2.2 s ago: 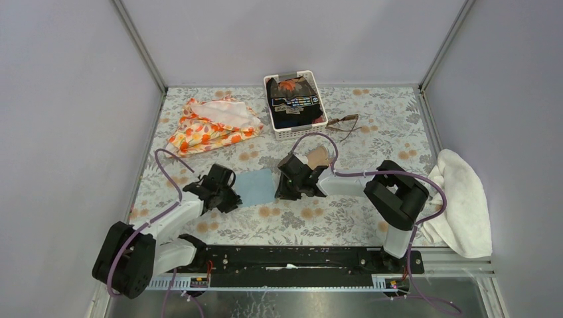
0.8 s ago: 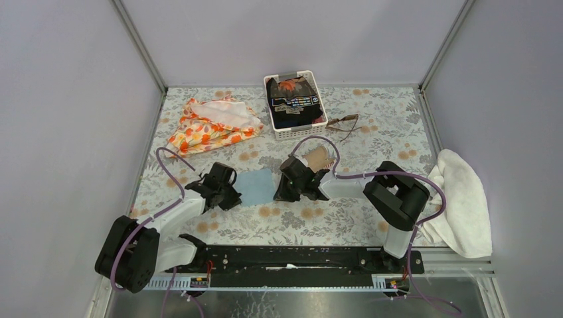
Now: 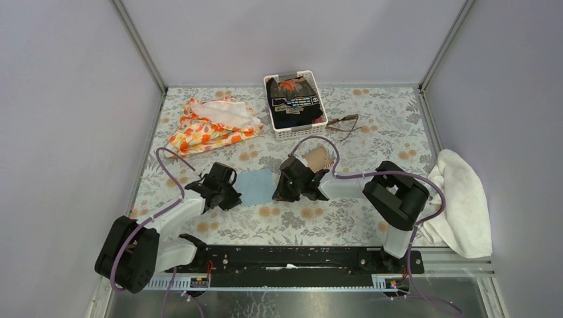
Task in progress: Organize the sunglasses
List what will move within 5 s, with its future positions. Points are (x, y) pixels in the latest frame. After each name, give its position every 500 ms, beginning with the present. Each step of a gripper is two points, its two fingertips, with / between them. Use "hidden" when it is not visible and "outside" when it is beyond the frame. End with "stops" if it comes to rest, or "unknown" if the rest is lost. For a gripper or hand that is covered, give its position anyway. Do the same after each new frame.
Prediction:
robot's left gripper: (241, 201)/(241, 201) (241, 201)/(241, 201) (240, 202)/(240, 202) (240, 202)/(240, 202) (240, 202)/(240, 202) (241, 197)/(241, 197) (239, 192)/(239, 192) (238, 187)/(238, 187) (238, 186)/(238, 186) (238, 183)/(238, 183) (236, 181)/(239, 179)
robot's right gripper: (273, 197)/(276, 198) (274, 198)/(274, 198) (273, 196)/(277, 197) (272, 197)/(274, 198) (273, 198)/(273, 198) (270, 192)/(270, 192) (270, 186)/(270, 186) (270, 180)/(270, 180) stops

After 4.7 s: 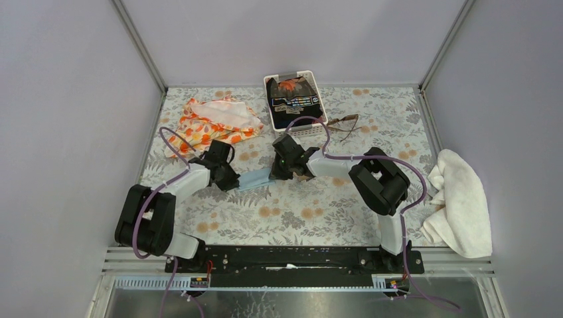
robot's left gripper: (238, 184)/(238, 184) (234, 176)/(238, 173) (237, 182)/(241, 179) (243, 187)/(247, 184) (240, 174)/(244, 171) (226, 172)/(237, 165) (230, 185)/(240, 179) (233, 184)/(243, 178) (241, 181)/(242, 181) stops
robot's right gripper: (270, 177)/(271, 177) (269, 176)/(274, 177) (269, 177)/(272, 178) (268, 179)/(270, 179) (273, 179)/(274, 179) (277, 163)/(281, 163) (270, 174)/(279, 174) (268, 174)/(276, 175) (269, 175)/(270, 175) (269, 174)/(276, 174) (271, 177)/(271, 177)

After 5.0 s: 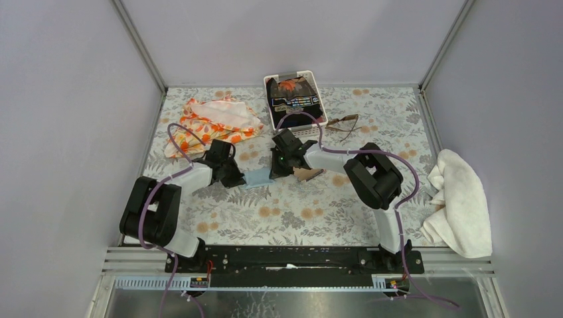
light blue cleaning cloth: (258, 177) (266, 174) (276, 168) (303, 162) (314, 164) (316, 168) (315, 171) (316, 175) stops
robot's left gripper: (245, 181)/(245, 181) (256, 176)/(256, 176) (272, 169)/(272, 169) (298, 168)/(298, 168) (305, 171)/(305, 171) (303, 174)/(303, 174) stops
robot's right gripper: (271, 177)/(271, 177) (272, 169)/(272, 169) (285, 163)/(285, 163) (314, 153)/(314, 153) (326, 151)/(326, 151) (329, 154)/(329, 154) (328, 160)/(328, 160) (332, 170)/(332, 170) (334, 173)/(334, 173) stops

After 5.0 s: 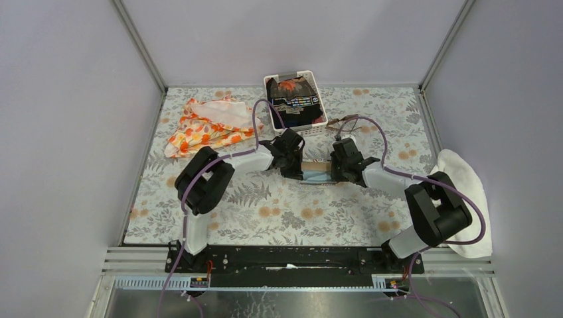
brown sunglasses: (344, 124) (344, 124) (344, 124) (344, 124) (344, 124) (344, 124) (344, 124) (344, 124) (346, 133) (349, 145) (356, 163)
robot's left gripper: (301, 178)/(301, 178) (301, 177)/(301, 177) (298, 175)/(303, 175) (297, 172)/(301, 172) (302, 179)/(302, 179) (301, 175)/(303, 175) (300, 168)/(304, 168) (288, 150)/(296, 149) (276, 154)/(285, 153) (278, 156)/(287, 156) (297, 159)/(306, 159)
robot's right gripper: (332, 175)/(336, 175) (324, 166)/(329, 167) (324, 175)/(326, 176) (324, 175)/(326, 176) (325, 175)/(327, 175) (327, 171)/(331, 172) (333, 158)/(346, 161) (349, 134)/(361, 144) (344, 126)/(352, 133) (353, 134)/(353, 135) (365, 161)/(371, 163)

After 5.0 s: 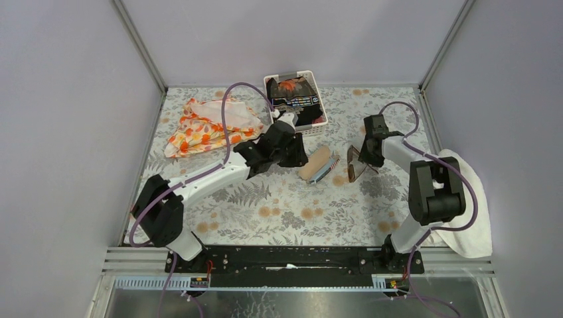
robot's right gripper: (364, 162)/(373, 164) (354, 157)/(377, 161) (349, 161)/(371, 163) (347, 164)/(369, 166) (348, 163)/(370, 164) (349, 161)/(371, 162) (348, 161)/(370, 162) (350, 158)/(372, 159) (349, 159)/(372, 159) (354, 158)/(366, 158) (356, 160)/(363, 160)

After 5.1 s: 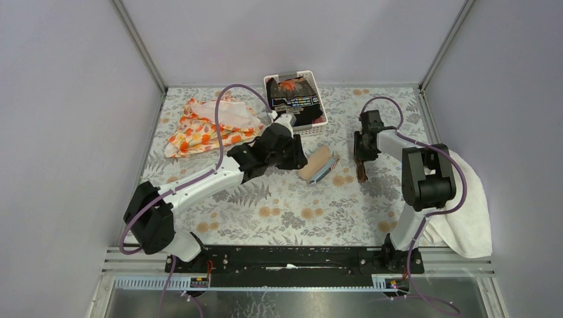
brown sunglasses: (361, 166) (354, 167) (350, 172) (344, 170) (339, 167) (333, 165) (330, 166) (326, 167) (322, 168) stops
robot's left gripper: (297, 161)/(307, 162) (297, 159)/(306, 159) (287, 160)/(296, 159) (298, 175)/(307, 175) (300, 170)/(309, 170) (298, 159)/(308, 159) stops
robot's right gripper: (356, 160)/(363, 160) (353, 158)/(358, 159) (348, 164)/(353, 166) (341, 161)/(345, 163) (332, 152)/(337, 153) (327, 152)/(333, 153) (325, 154)/(332, 156) (325, 156)/(332, 159) (325, 159)/(331, 162) (323, 155)/(328, 156) (324, 156)/(329, 157)

